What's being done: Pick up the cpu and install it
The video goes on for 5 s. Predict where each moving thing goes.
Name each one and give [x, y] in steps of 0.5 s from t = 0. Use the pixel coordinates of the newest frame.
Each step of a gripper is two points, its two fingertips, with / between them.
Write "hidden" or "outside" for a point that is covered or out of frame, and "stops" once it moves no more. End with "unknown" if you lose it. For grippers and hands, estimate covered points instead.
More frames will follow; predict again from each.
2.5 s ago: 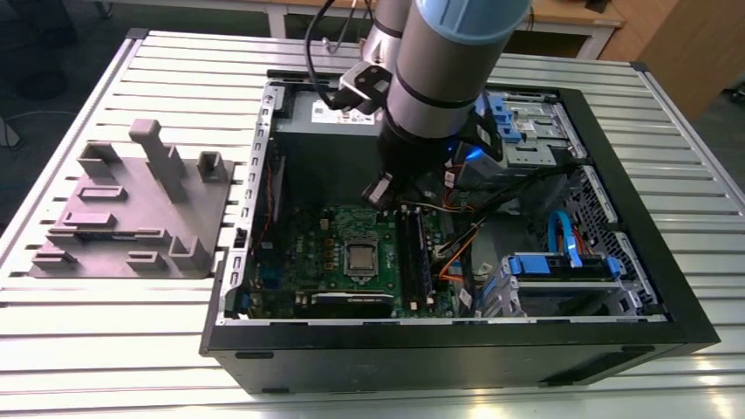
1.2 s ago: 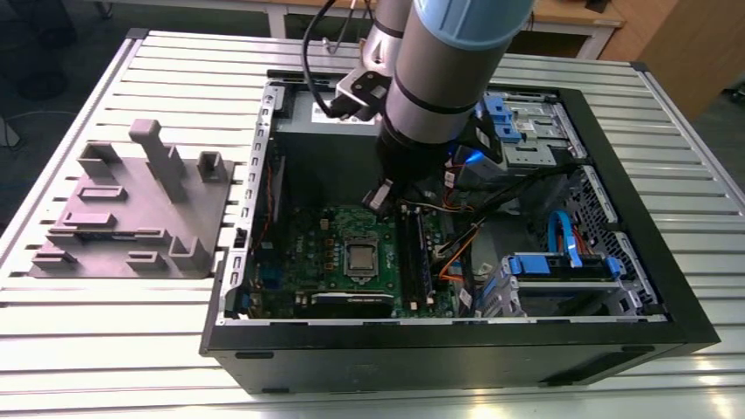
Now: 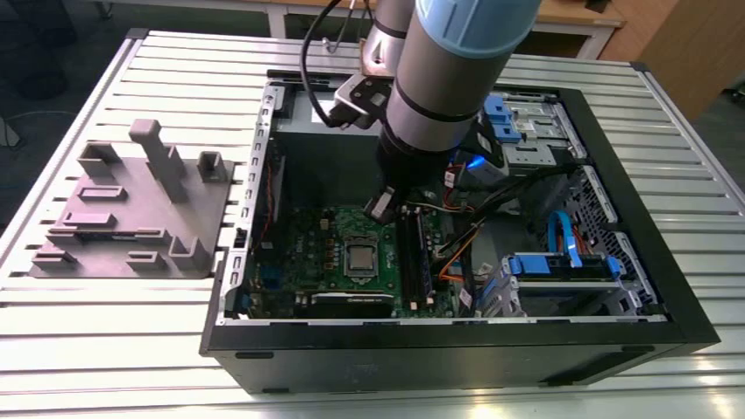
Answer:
gripper: [390, 219]/[390, 219] [390, 220]/[389, 220] [390, 220]/[390, 221] [390, 221]/[390, 221] [389, 221]/[389, 222] [388, 222]/[388, 222] [389, 223]/[388, 223] [389, 226]/[389, 226] [388, 229]/[388, 229] stops

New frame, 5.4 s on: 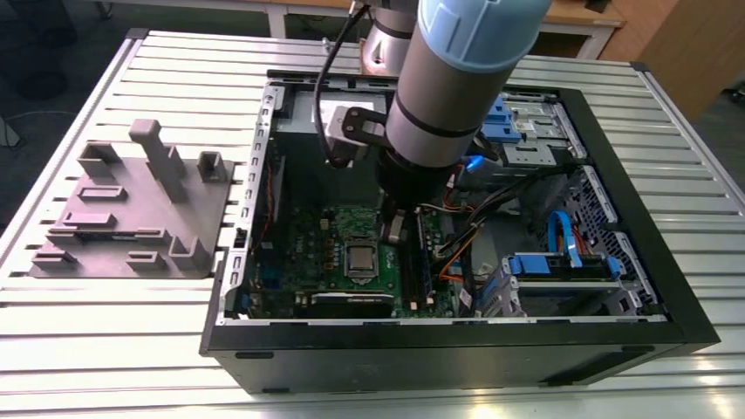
gripper: [388, 237]/[388, 237] [387, 238]/[387, 238] [388, 239]/[388, 239] [388, 241]/[388, 241] [388, 243]/[388, 243] [388, 244]/[388, 244] [388, 246]/[388, 246] [387, 247]/[387, 247] [388, 251]/[388, 251] stops

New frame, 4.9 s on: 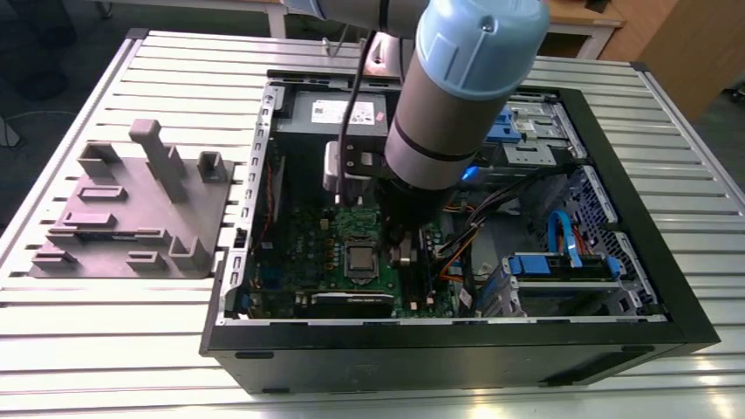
gripper: [387, 256]/[387, 256] [387, 259]/[387, 259] [387, 262]/[387, 262] [387, 266]/[387, 266] [386, 269]/[386, 269] [386, 272]/[386, 272] stops

